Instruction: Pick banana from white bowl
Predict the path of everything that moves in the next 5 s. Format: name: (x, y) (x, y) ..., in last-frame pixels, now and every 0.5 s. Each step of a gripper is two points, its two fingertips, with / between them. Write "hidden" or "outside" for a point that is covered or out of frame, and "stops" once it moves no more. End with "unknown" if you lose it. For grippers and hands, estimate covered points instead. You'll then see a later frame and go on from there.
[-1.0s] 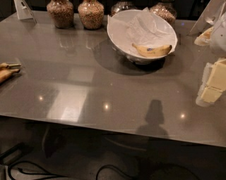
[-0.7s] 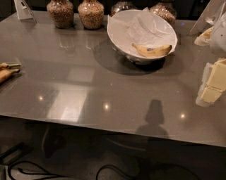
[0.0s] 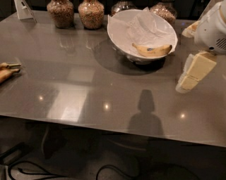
robot gripper: (180, 90)/(184, 34) (161, 72)/(170, 25) (145, 57)/(161, 20) (144, 56)/(160, 19) (140, 52)/(155, 19) (140, 48)/(155, 19) (142, 47)/(156, 22) (146, 52)/(158, 28) (149, 56)/(160, 32) (151, 55)/(159, 36) (152, 55)/(159, 39)

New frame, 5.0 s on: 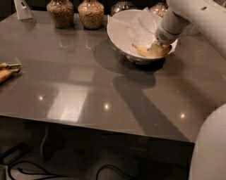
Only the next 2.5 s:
yellow banana with sticker: (152, 51) (154, 50) (154, 50) (154, 50) (152, 48) (154, 40)
robot gripper: (152, 55)/(159, 39) (151, 56)/(156, 42) (151, 56)/(155, 45) (151, 55)/(154, 45) (151, 51)/(155, 43) (154, 42)/(157, 34)

